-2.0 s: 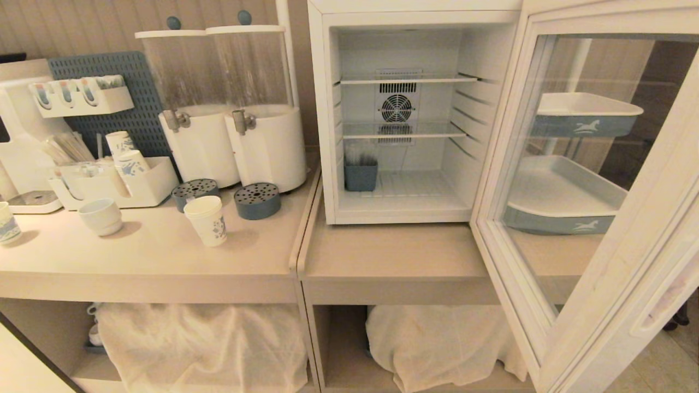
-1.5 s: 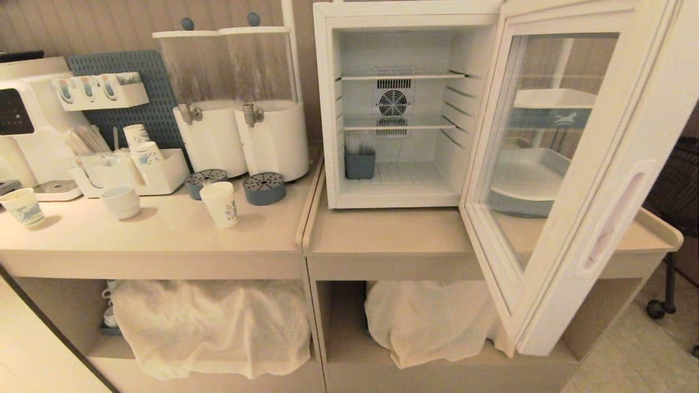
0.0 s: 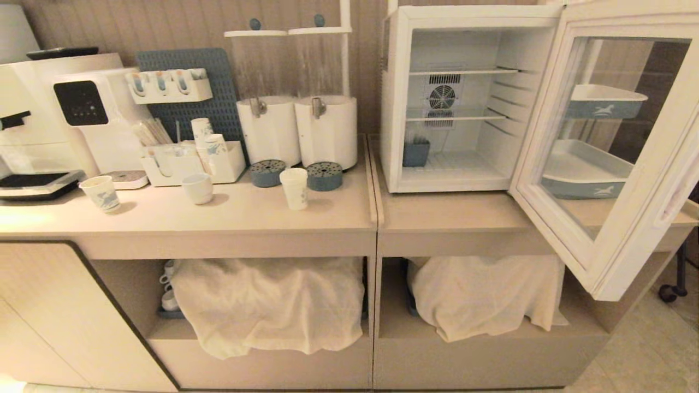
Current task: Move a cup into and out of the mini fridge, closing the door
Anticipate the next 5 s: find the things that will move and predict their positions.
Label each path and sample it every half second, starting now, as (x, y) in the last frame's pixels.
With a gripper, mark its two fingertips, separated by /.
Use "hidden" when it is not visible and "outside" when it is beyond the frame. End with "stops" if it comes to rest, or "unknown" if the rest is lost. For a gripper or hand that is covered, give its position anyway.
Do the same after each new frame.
tall white paper cup: (295, 189) (333, 172) (360, 170) (391, 175) (412, 188) (419, 199) (421, 202) (426, 211) (430, 223) stops

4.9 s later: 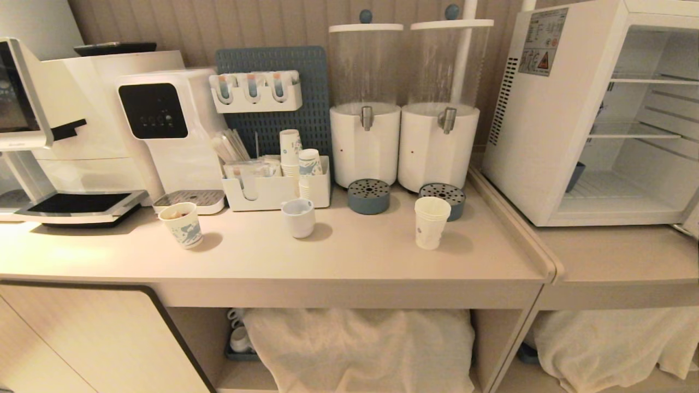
robot's right gripper: outside outside outside outside outside outside outside outside outside outside (685, 214)/(686, 214)

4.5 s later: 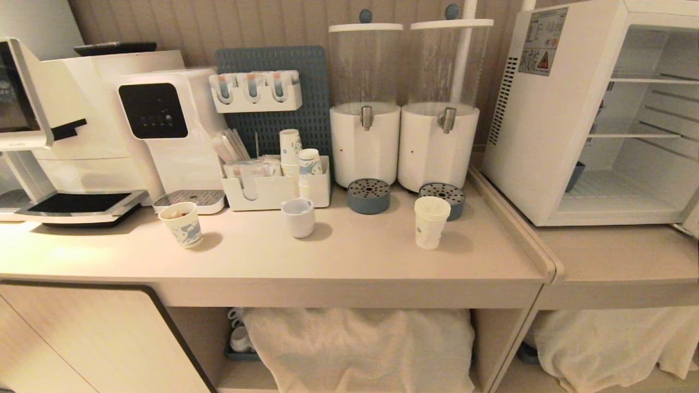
robot's right gripper: outside (680, 219)/(681, 220) (672, 247)/(674, 247) (585, 266)/(586, 266) (524, 274)/(525, 274) (476, 256)/(495, 247) (443, 258)/(475, 241) (427, 257)/(463, 239) (429, 247)/(466, 230) (424, 240)/(461, 224) (418, 236)/(454, 221)

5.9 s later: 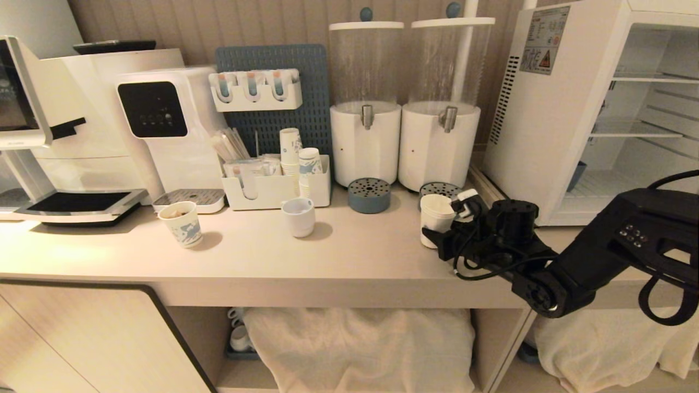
tall white paper cup: (436, 221) (460, 203) (573, 169) hidden hidden hidden hidden hidden hidden hidden hidden
robot's right gripper: (427, 234)/(445, 227) (446, 221)/(466, 213) (540, 191)/(570, 183) outside outside outside outside outside stops

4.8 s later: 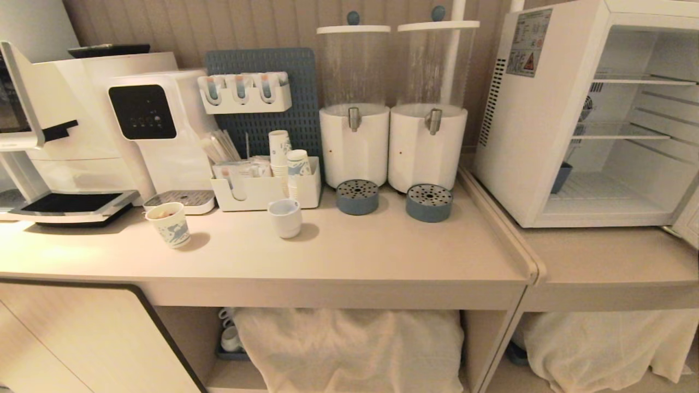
tall white paper cup: hidden hidden hidden hidden hidden hidden (677, 165) (579, 149) (582, 157) (592, 166) (589, 176)
robot's right gripper: outside outside outside outside outside outside (652, 186)/(681, 181) (549, 163)/(576, 165) (560, 174)/(587, 177) (574, 179)/(603, 183) (569, 186)/(596, 189)

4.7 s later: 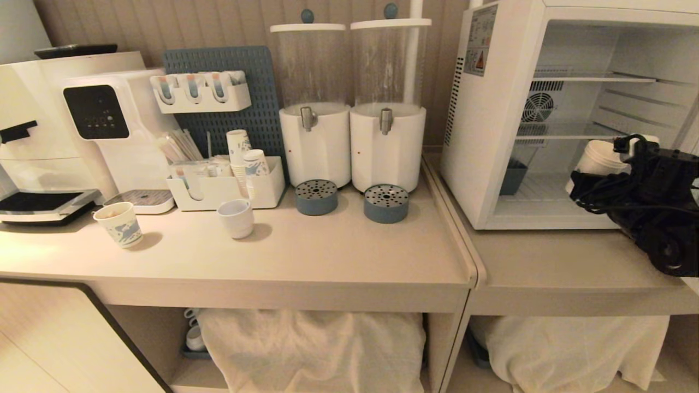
tall white paper cup: (596, 170) (582, 182) (581, 183) (574, 178) stops
robot's right gripper: (574, 181)/(603, 184) (564, 192)/(590, 195) (564, 194)/(589, 197) (557, 190)/(581, 192) (550, 194)/(573, 196) (549, 198)/(572, 199) (542, 199)/(581, 202) (548, 192)/(595, 195) (578, 169)/(636, 172) (641, 195)/(685, 198) outside

